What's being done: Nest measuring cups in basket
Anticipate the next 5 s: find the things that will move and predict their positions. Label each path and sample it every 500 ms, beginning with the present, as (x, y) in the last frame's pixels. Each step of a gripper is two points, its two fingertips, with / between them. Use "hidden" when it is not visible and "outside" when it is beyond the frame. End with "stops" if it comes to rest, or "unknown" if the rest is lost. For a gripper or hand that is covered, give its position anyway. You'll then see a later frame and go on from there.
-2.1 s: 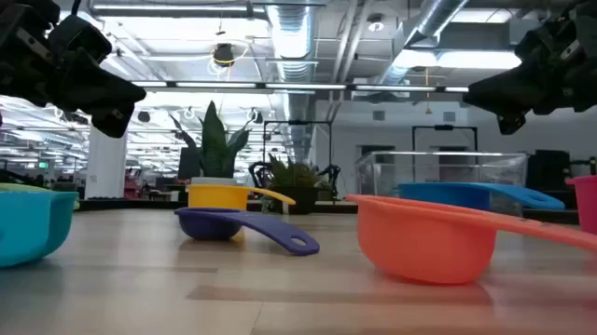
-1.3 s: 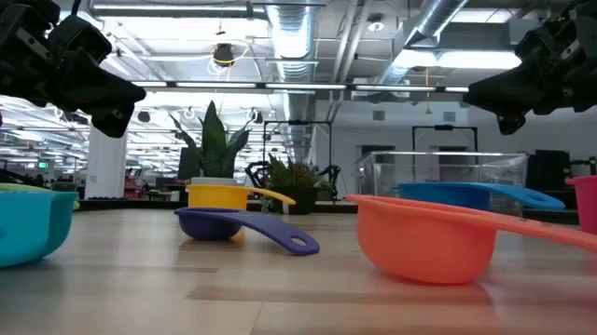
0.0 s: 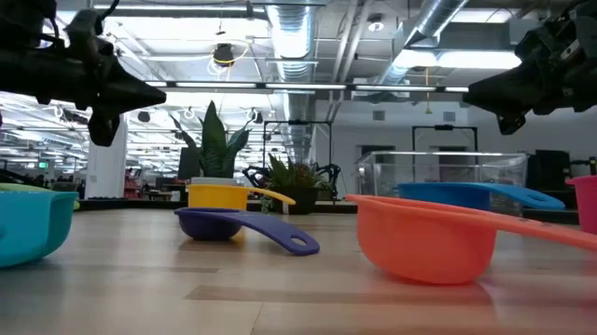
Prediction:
robot's left gripper: (166, 101)/(166, 101) (165, 108)/(165, 108) (168, 80)/(168, 80) outside outside outside outside (206, 26)/(206, 26) (221, 92)/(221, 92) (227, 117)/(227, 117) (233, 113)/(233, 113)
robot's right gripper: (469, 95)/(463, 104) (465, 70)/(460, 82) (469, 32)/(462, 49) (478, 5)/(470, 22) outside outside outside outside (383, 17)/(379, 33) (435, 99)/(438, 110) (445, 148)/(452, 155)

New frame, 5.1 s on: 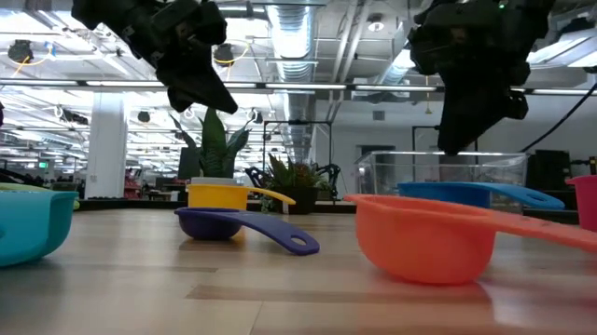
blue measuring cup: (459, 207) (459, 207) (459, 207) (459, 207) (459, 207) (459, 207) (459, 207) (479, 208) (496, 210) stops
robot's left gripper: (236, 111)/(236, 111) (237, 114)/(239, 108) (283, 76)/(285, 63) (363, 96)/(367, 88) (411, 157)/(421, 152) (348, 192)/(352, 194) (379, 185)/(385, 186) (399, 213)/(406, 216) (398, 188)/(405, 189) (237, 159)/(228, 166) (143, 154)/(134, 158)
robot's right gripper: (443, 144)/(451, 152) (433, 131)/(441, 140) (448, 138)/(456, 145) (452, 66)/(459, 72) (481, 65)/(487, 69) (494, 71)/(498, 73) (499, 72)/(503, 74) (502, 69)/(505, 72) (502, 70)/(506, 72) (510, 80)/(519, 86) (506, 141)/(521, 144)

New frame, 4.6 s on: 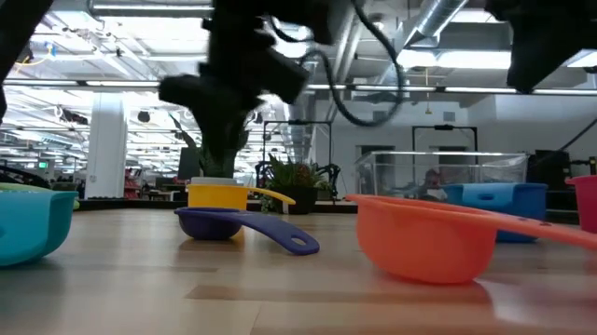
blue measuring cup: (499, 211) (499, 211) (499, 211) (496, 211) (485, 211) (477, 196) (464, 130) (552, 116) (589, 125) (589, 139) (589, 139)
robot's left gripper: (222, 155)/(212, 161) (137, 154)/(129, 157) (148, 139)/(144, 140) (150, 141)/(146, 142) (154, 140)/(151, 140) (157, 139)/(154, 139) (167, 137)/(164, 136) (173, 135)/(172, 134) (183, 131)/(181, 130) stops
robot's right gripper: (508, 90)/(518, 95) (505, 148)/(521, 151) (501, 153)/(517, 156) (507, 186)/(523, 185) (507, 195)/(523, 193) (503, 218)/(512, 216) (459, 123)/(459, 124) (578, 103)/(578, 103) outside outside outside

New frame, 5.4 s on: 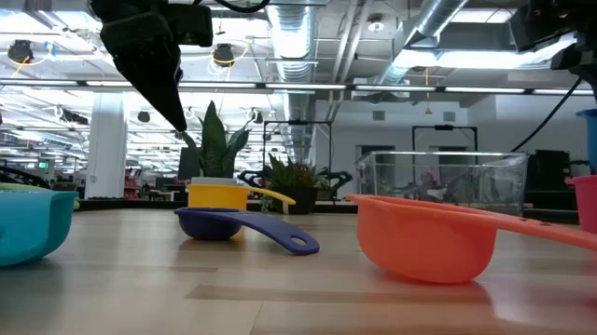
blue measuring cup: (592, 139) (590, 191) stops
yellow measuring cup: (223, 204) (223, 204) (223, 204) (223, 204) (222, 197) (234, 172) (299, 97) (331, 46) (335, 36) (340, 26) (341, 19)
robot's left gripper: (183, 131)/(182, 130) (183, 131)/(182, 130) (204, 130)/(198, 131) (199, 181)/(187, 188) (200, 211)/(189, 218) (219, 198)/(219, 198) (304, 113)/(304, 113) (338, 68)/(338, 68) (354, 49)/(354, 49) (351, 47)/(351, 47) (351, 40)/(351, 40)
robot's right gripper: outside outside (534, 144)/(534, 143) (498, 116)/(500, 117) (498, 116)/(500, 117) (507, 117)/(509, 117) (497, 69)/(505, 71) outside outside outside outside

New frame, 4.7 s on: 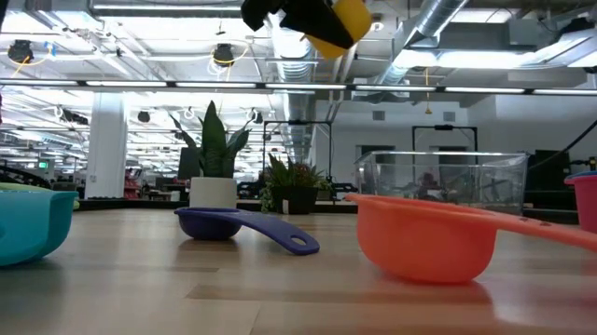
yellow measuring cup: (340, 25) (341, 15) (342, 8) (342, 7) (337, 8) (367, 13) (440, 11) (461, 11) (440, 6) (468, 13) (528, 22)
robot's left gripper: (351, 45)/(351, 45) (351, 37)/(351, 37) (360, 18)/(360, 18) (359, 18)/(359, 19) (356, 2)/(356, 8) outside outside/(274, 2) outside/(266, 11) (263, 2)/(267, 15) (264, 12)/(267, 22) (264, 25)/(268, 30)

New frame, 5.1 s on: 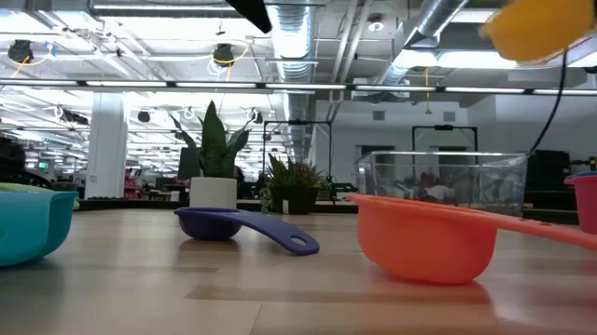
yellow measuring cup: (541, 23) (566, 59) (570, 68) (527, 73) (503, 81) (488, 88) (476, 75) (476, 68) (474, 54) (468, 42) (465, 41)
robot's left gripper: (264, 28)/(269, 32) (277, 31)/(287, 31) (279, 33)/(290, 32) (279, 33)/(290, 32) (279, 33)/(290, 32) (279, 34)/(289, 33) (339, 20)/(348, 15) (418, 30)/(413, 46) (471, 13)/(462, 29) (478, 45)/(482, 55) (486, 39)/(487, 39)
robot's right gripper: outside outside outside outside outside/(568, 0) (547, 12)/(547, 12) (539, 2)/(539, 2) outside outside outside outside

